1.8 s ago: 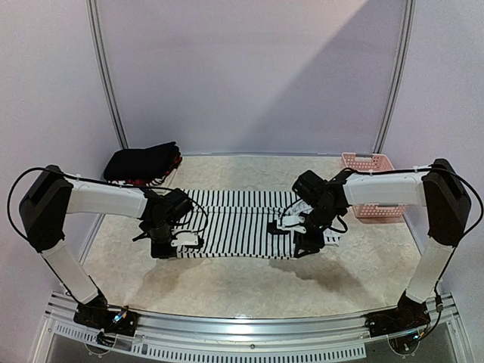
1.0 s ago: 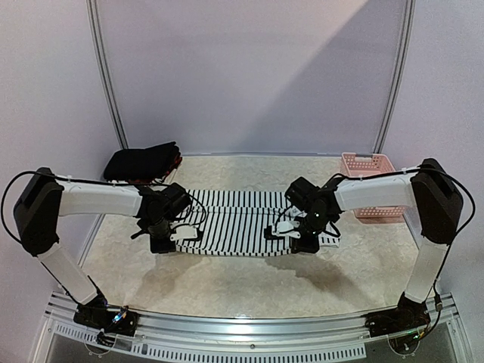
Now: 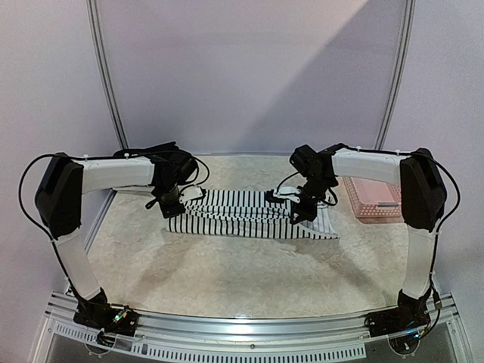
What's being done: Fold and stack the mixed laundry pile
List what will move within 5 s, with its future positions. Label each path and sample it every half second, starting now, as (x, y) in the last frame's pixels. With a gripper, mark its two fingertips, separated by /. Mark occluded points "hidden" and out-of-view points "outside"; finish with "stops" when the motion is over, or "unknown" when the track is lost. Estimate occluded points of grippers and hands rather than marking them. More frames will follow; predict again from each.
black-and-white striped shirt: (251, 214) (251, 213) (251, 213) (251, 212) (251, 212) (251, 212) (251, 212) (250, 221) (248, 235) (248, 236) (244, 230)
robot's left gripper: (172, 210)/(172, 210) (175, 212)/(175, 213) (176, 212)/(176, 212) (173, 205)/(175, 209) (166, 178)/(170, 185) (177, 218)/(179, 224) (182, 230)/(182, 232) (190, 251)/(190, 251) (229, 263)/(231, 273) (219, 242)/(222, 247) (220, 247)/(224, 252)
robot's right gripper: (293, 223)/(293, 222) (291, 222)/(291, 221) (292, 220)/(293, 219) (290, 216)/(293, 210) (302, 201)/(307, 193) (319, 227)/(323, 220) (321, 226)/(325, 219) (324, 228)/(329, 221) (324, 227)/(328, 220) (314, 228)/(316, 225) (298, 202)/(300, 200)

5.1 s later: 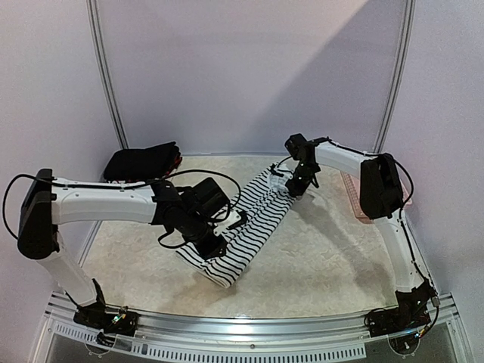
black-and-white striped shirt: (244, 228) (245, 226) (252, 226) (281, 237) (284, 238) (284, 238) (284, 238) (284, 238) (283, 237) (282, 226) (281, 214)
robot's left gripper: (220, 249)/(225, 256) (228, 272)/(230, 281) (246, 287)/(246, 288) (326, 284)/(328, 291) (267, 277)/(266, 290) (247, 289)/(242, 300) (255, 291)/(249, 301) (261, 293)/(256, 301) (258, 295)/(257, 295) (258, 264)/(258, 264) (255, 222)/(255, 222)
robot's right gripper: (293, 196)/(295, 192) (303, 192)/(309, 184) (324, 200)/(330, 191) (341, 208)/(348, 200) (350, 247)/(351, 233) (338, 290)/(332, 275) (333, 297)/(325, 281) (330, 298)/(322, 285) (325, 288)/(325, 287) (324, 260)/(324, 259) (318, 226)/(318, 225)

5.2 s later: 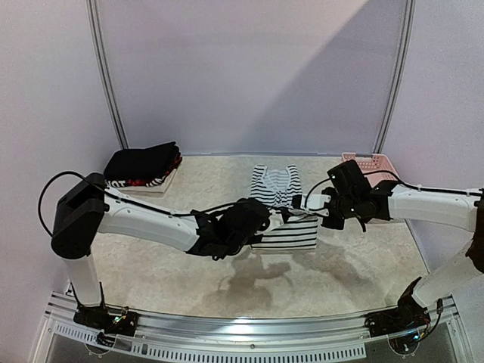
black-and-white striped shirt: (281, 210) (281, 208) (281, 207) (281, 206) (281, 206) (281, 206) (281, 206) (281, 206) (280, 206) (280, 213) (281, 221)
robot's left gripper: (253, 213)/(253, 213) (254, 207)/(254, 207) (253, 201)/(254, 201) (245, 189)/(250, 202) (255, 228)/(254, 244) (253, 239)/(253, 255) (257, 235)/(256, 251) (259, 231)/(258, 247) (256, 240)/(256, 240) (252, 216)/(252, 216) (252, 228)/(252, 229)
robot's right gripper: (316, 212)/(316, 211) (312, 208)/(312, 207) (308, 202)/(308, 201) (309, 203)/(313, 193) (314, 233)/(314, 218) (311, 244)/(310, 231) (311, 245)/(311, 234) (311, 244)/(310, 233) (310, 239)/(310, 238) (317, 225)/(317, 224) (313, 226)/(313, 225)

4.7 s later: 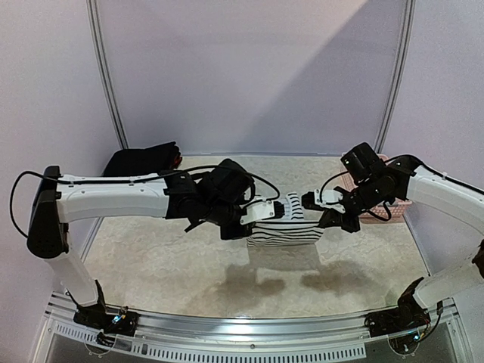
black-and-white striped shirt: (281, 221) (281, 222) (275, 207) (275, 206) (275, 206) (275, 206) (276, 207) (270, 206) (241, 199) (205, 183) (185, 168)
robot's left gripper: (252, 222)/(252, 223) (253, 210)/(253, 210) (241, 185)/(249, 197) (225, 176)/(247, 179) (231, 196)/(250, 191) (240, 204)/(255, 199) (254, 207)/(263, 202) (258, 207)/(259, 206) (224, 197)/(226, 197) (192, 172)/(193, 173) (180, 153)/(181, 153)
robot's right gripper: (320, 226)/(320, 225) (310, 206)/(310, 205) (297, 193)/(303, 184) (298, 188)/(306, 180) (297, 212)/(306, 205) (295, 210)/(304, 204) (295, 210)/(303, 204) (300, 210)/(309, 204) (316, 195)/(325, 188) (316, 198)/(325, 192) (316, 199)/(324, 193)

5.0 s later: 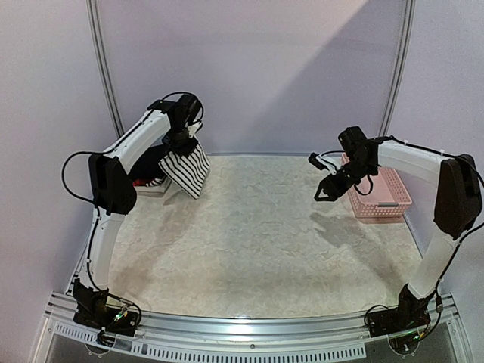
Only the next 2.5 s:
black-and-white striped shirt: (186, 169) (176, 155) (159, 148) (141, 142) (141, 146) (141, 151)
robot's left gripper: (180, 154)/(182, 155) (170, 142)/(172, 142) (140, 137)/(141, 137) (129, 134)/(130, 135) (131, 124)/(149, 137) (169, 126)/(197, 137)
robot's right gripper: (316, 199)/(324, 192) (315, 203)/(323, 197) (314, 209)/(322, 203) (311, 214)/(319, 209) (311, 214)/(319, 209) (328, 175)/(348, 163)

